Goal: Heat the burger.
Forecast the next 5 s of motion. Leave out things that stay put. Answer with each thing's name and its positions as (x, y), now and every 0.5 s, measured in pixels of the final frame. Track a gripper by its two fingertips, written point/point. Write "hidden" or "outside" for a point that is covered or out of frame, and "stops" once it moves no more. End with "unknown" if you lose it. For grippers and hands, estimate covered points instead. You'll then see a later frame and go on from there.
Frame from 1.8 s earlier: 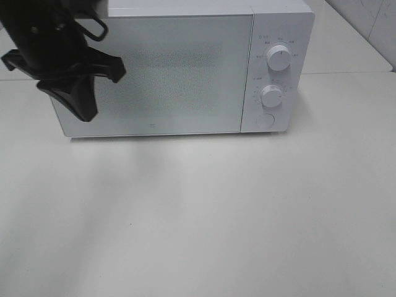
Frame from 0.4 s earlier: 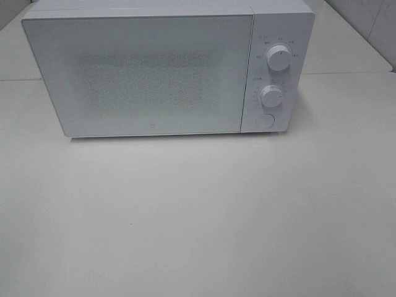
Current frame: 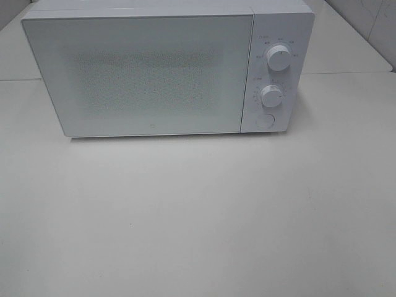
right gripper: outside outside outside outside outside outside (343, 72)/(369, 64) (307, 78)/(336, 73) (268, 93)/(299, 90) (257, 105)/(288, 102) (253, 104)/(285, 102)

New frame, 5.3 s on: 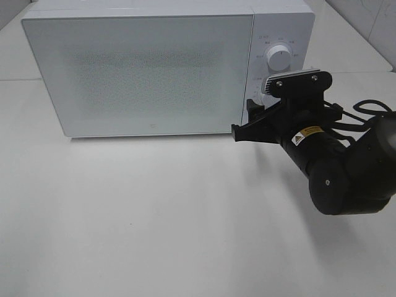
right gripper: (250, 104)/(283, 102) (253, 95)/(286, 94) (257, 91)/(288, 92) (256, 91)/(286, 92) (254, 92)/(284, 93) (255, 93)/(283, 95) (258, 91)/(283, 97) (261, 90)/(282, 99) (266, 87)/(278, 104) (272, 86)/(272, 109) (270, 86)/(270, 114)

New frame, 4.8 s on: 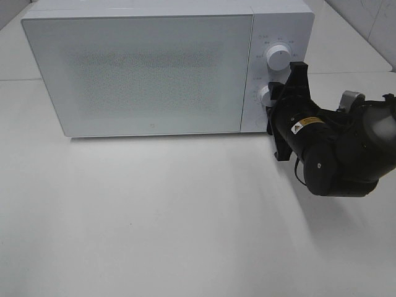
right gripper: (273, 86)/(270, 109) (265, 87)/(270, 123) (261, 109)/(261, 114) (255, 133)/(252, 106) (275, 148)/(268, 113) (303, 185)/(296, 152) (307, 194)/(312, 161) (383, 173)/(391, 145) outside outside outside

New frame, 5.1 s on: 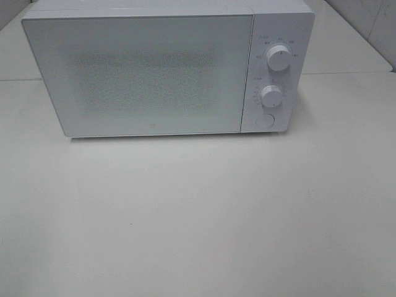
white microwave door: (146, 77) (146, 77) (146, 77) (146, 77) (146, 77) (146, 77) (146, 77) (146, 77) (146, 77) (146, 79) (144, 85)
right gripper: outside outside outside outside outside outside (263, 118)/(268, 116) (261, 125)/(265, 126) (264, 124)/(267, 127) (262, 120)/(266, 124) (263, 120)/(266, 123)

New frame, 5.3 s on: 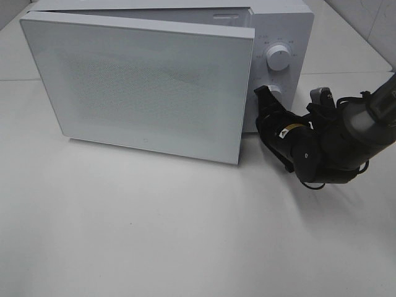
white microwave door: (144, 88) (116, 114) (88, 141) stops
right gripper: (263, 119)/(266, 123) (263, 126)/(267, 129) (264, 133)/(267, 136) (249, 127)/(254, 125) (246, 143)/(250, 138) (266, 144)/(269, 136) (256, 147)/(261, 140) (246, 151)/(253, 144) (223, 131)/(220, 118) (170, 132)/(173, 118) (167, 115)/(168, 101)

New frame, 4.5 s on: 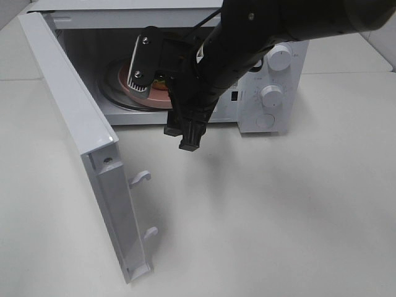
pink plate: (166, 83) (166, 83) (166, 83) (166, 83) (166, 83) (166, 83) (166, 83) (166, 83) (166, 83) (166, 86) (167, 91)
right gripper: (170, 132)/(173, 118) (167, 115)/(168, 101) (171, 112)/(172, 97) (174, 110)/(174, 93) (166, 111)/(167, 94) (160, 114)/(164, 96) (158, 116)/(163, 98) (157, 118)/(162, 100) (156, 118)/(161, 103) (157, 113)/(160, 104) (163, 117)/(164, 108)

